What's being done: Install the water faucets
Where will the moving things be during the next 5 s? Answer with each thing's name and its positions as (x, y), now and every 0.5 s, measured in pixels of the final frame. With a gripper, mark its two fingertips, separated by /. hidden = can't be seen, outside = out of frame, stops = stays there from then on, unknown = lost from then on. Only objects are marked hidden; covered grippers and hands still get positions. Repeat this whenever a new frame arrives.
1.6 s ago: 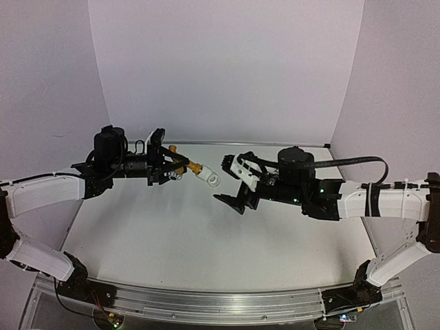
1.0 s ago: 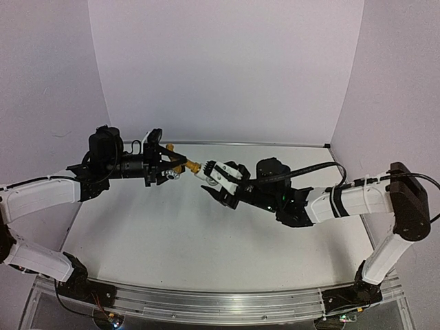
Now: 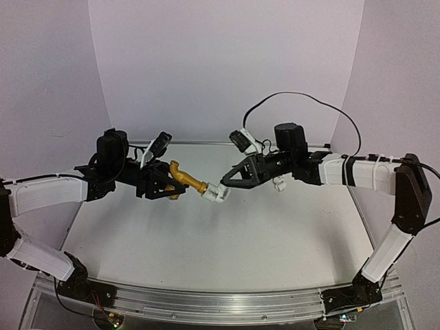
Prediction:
orange faucet: (184, 181) (187, 178) (190, 177) (189, 176) (189, 176) (188, 176) (190, 174) (189, 173) (190, 172) (190, 173) (191, 184)
robot's left gripper: (188, 183)/(183, 188) (192, 180)/(193, 177) (192, 182)/(194, 176) (191, 181)/(193, 175) (192, 180)/(193, 174) (191, 179)/(188, 180) (191, 179)/(192, 173) (191, 178)/(193, 171) (192, 175)/(193, 169) (192, 179)/(193, 181) (192, 187)/(194, 186)
robot's right gripper: (224, 180)/(222, 183) (229, 188)/(243, 169) (208, 201)/(218, 179) (204, 193)/(214, 174) (205, 192)/(211, 181) (213, 189)/(211, 191) (216, 183)/(231, 165) (208, 197)/(224, 168) (206, 195)/(216, 177) (213, 184)/(215, 178) (238, 166)/(246, 159)

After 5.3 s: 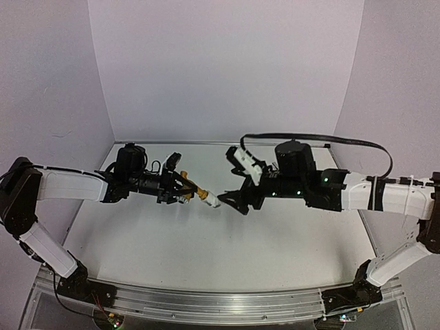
orange faucet: (191, 189) (188, 183) (187, 176) (191, 181) (195, 180) (191, 178) (197, 175) (206, 170) (216, 167) (236, 173) (239, 176)
white pipe elbow fitting: (212, 199) (212, 196) (207, 190) (213, 194) (218, 193) (216, 192) (222, 191) (232, 189) (241, 188) (251, 187) (252, 190)
robot's left gripper: (193, 194)/(196, 189) (192, 189)/(194, 182) (192, 182)/(194, 174) (195, 186)/(196, 180) (197, 188)/(193, 188) (195, 186)/(195, 182) (193, 187)/(192, 183) (188, 202)/(183, 203) (171, 179)/(172, 175) (161, 186)/(169, 178) (162, 188)/(170, 180)
robot's right gripper: (220, 196)/(233, 171) (210, 210)/(221, 182) (205, 195)/(213, 180) (209, 200)/(214, 187) (222, 184)/(221, 178) (213, 206)/(222, 184) (209, 202)/(211, 197) (215, 217)/(212, 213) (238, 195)/(237, 193) (244, 190)/(247, 194) (246, 189)/(250, 194)

